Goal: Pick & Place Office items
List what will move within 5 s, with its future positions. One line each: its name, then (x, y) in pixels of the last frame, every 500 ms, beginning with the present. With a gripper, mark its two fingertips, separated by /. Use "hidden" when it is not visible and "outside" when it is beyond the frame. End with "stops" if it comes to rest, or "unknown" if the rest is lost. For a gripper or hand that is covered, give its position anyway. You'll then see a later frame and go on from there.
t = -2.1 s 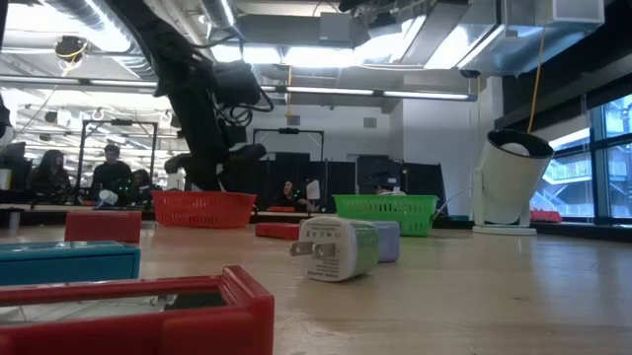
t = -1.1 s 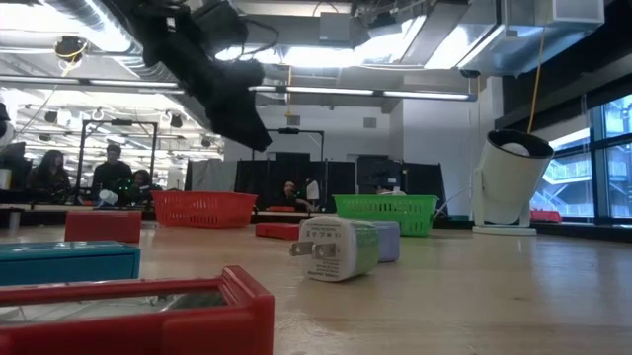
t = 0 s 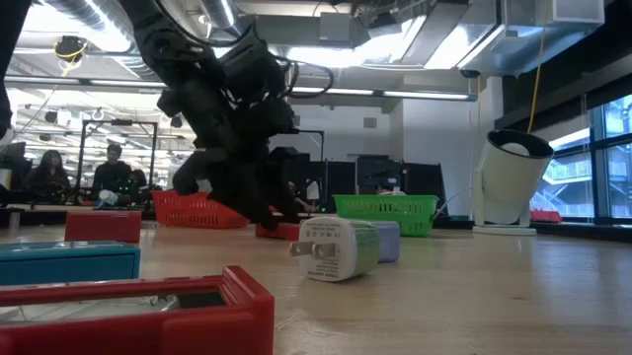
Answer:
small flat red box: (280, 231) (283, 231) (255, 229) (255, 229) (255, 229) (286, 146) (297, 43) (273, 56) (219, 133) hidden hidden
robot's left gripper: (294, 220)/(276, 229) (291, 229)/(276, 237) (260, 209)/(242, 217) (272, 216)/(262, 223) (261, 236)/(253, 240) (289, 177)/(290, 171) (305, 28)/(306, 13) (286, 54)/(291, 42) (214, 140)/(226, 139) (180, 192)/(193, 194) (179, 202)/(195, 203)
robot's right gripper: outside/(332, 4) outside/(332, 4) outside/(332, 4) outside/(332, 4) outside/(331, 3) outside/(331, 3) outside/(331, 3) outside/(331, 3) outside stops

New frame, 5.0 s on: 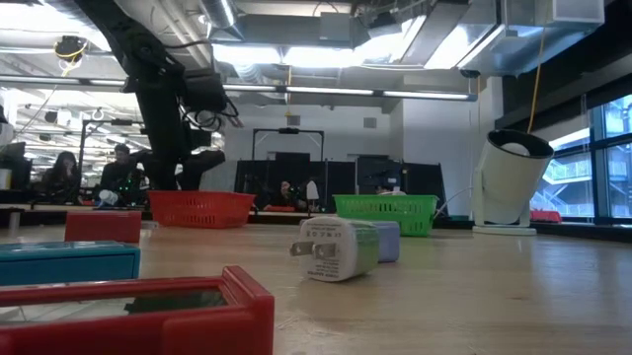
lavender charger: (373, 242) (373, 242) (373, 242) (373, 242) (373, 242) (373, 242) (373, 242) (370, 228) (370, 168) (381, 148) (385, 188)
robot's left gripper: (179, 202)/(195, 203) (211, 161)/(227, 155) (224, 106)/(239, 90) (226, 67)/(238, 39) (221, 50)/(233, 17) (219, 40)/(230, 5) (219, 40)/(230, 6) (218, 42)/(230, 8) (219, 44)/(232, 13) (215, 47)/(231, 22) (215, 47)/(231, 22)
robot's right gripper: outside outside (365, 9)/(363, 26) (326, 70)/(323, 90) (352, 121)/(324, 131) (350, 137)/(311, 145) (373, 255)/(321, 241) (358, 263)/(330, 254) (368, 166)/(363, 167) (373, 152)/(385, 153) (377, 197)/(390, 195)

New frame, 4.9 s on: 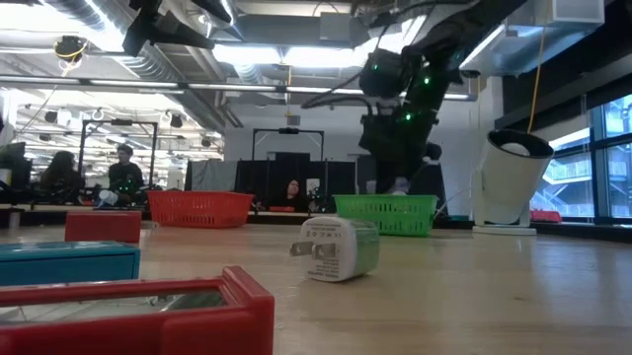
thick red block: (103, 228) (103, 228) (103, 228) (103, 228) (103, 228) (103, 228) (106, 228) (113, 227) (120, 227) (234, 112) (288, 49)
robot's left gripper: (215, 47)/(231, 22) (215, 47)/(230, 23) (215, 47)/(230, 23) (226, 75)/(239, 47) (147, 174)/(154, 166) (107, 209)/(108, 209) (107, 220)/(108, 223) (111, 223)/(115, 228) (110, 228)/(113, 233) (202, 161)/(212, 155) (303, 1)/outside
robot's right gripper: (378, 192)/(391, 190) (372, 199)/(384, 197) (368, 182)/(385, 183) (369, 93)/(385, 109) (386, 75)/(400, 94) (386, 71)/(401, 90) stops

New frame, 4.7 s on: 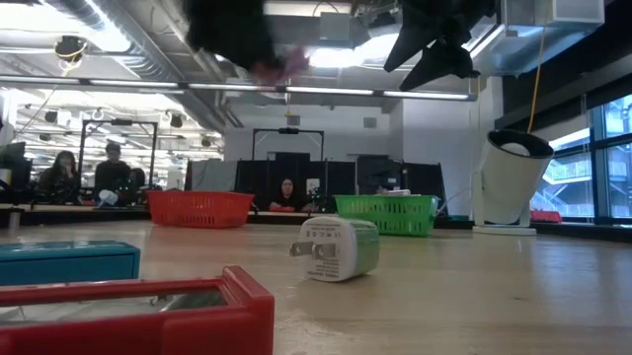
thick red block: (279, 66) (293, 37) (307, 21) (319, 48) (332, 49) (350, 59) (375, 82) (401, 107) (399, 152) (397, 179) (396, 191)
robot's left gripper: (267, 80)/(282, 71) outside (292, 34)/(308, 34) (301, 60)/(315, 62) (320, 59)/(334, 60) (323, 56)/(336, 57) (322, 56)/(339, 57) (295, 88)/(318, 85) (292, 96)/(316, 92) stops
robot's right gripper: (386, 72)/(401, 91) (381, 56)/(399, 82) outside/(363, 34) (330, 13)/(349, 54) (321, 30)/(341, 70) (322, 41)/(336, 68) (328, 53)/(335, 67) (386, 107)/(396, 115) (393, 160)/(399, 162) (391, 193)/(397, 192) (390, 190)/(403, 190)

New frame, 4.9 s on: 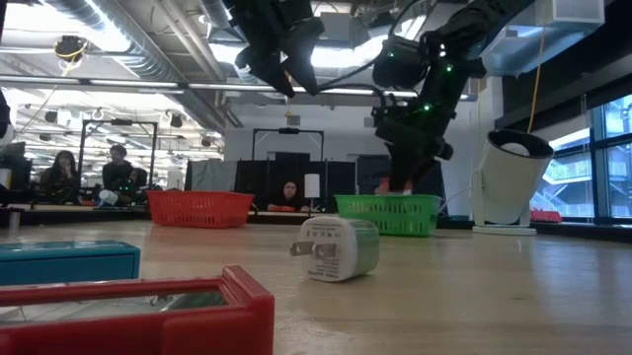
teal box: (61, 264) (61, 264) (61, 264) (61, 264) (61, 264) (63, 264) (132, 237) (263, 163) (296, 90) (269, 74) (241, 112)
robot's left gripper: (292, 96)/(314, 94) (277, 111)/(298, 106) (235, 129)/(253, 123) (187, 150)/(211, 130) (103, 231)/(64, 220) (93, 269)/(36, 302) (122, 269)/(107, 283) (288, 161)/(306, 163) (293, 92)/(308, 89) (270, 61)/(283, 59) (252, 91)/(261, 90)
robot's right gripper: (391, 193)/(401, 193) (377, 117)/(394, 125) (361, 55)/(377, 71) (364, 30)/(378, 53) (379, 5)/(389, 36) (383, 12)/(394, 37) (387, 11)/(394, 35) (392, 2)/(396, 32) (391, 0)/(395, 31) outside/(391, 28) outside/(389, 28)

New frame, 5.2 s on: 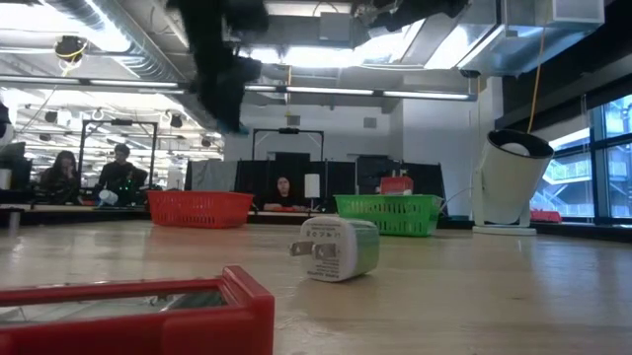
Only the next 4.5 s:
teal box: (229, 127) (204, 184) (200, 185) hidden hidden hidden hidden hidden hidden hidden
robot's left gripper: (228, 132)/(236, 133) (200, 187)/(211, 188) (198, 187)/(211, 188) (207, 180)/(226, 178) (256, 111)/(272, 93) (228, 57)/(246, 23) (189, 58)/(214, 9) (107, 76)/(134, 27) (38, 66)/(55, 12) (32, 73)/(48, 23)
robot's right gripper: (376, 8)/(388, 30) (376, 8)/(388, 30) (376, 8)/(388, 30) (376, 8)/(388, 30) outside/(377, 19) outside/(369, 9) outside (427, 76)/(348, 97) (379, 138)/(296, 154) (353, 265)/(288, 246)

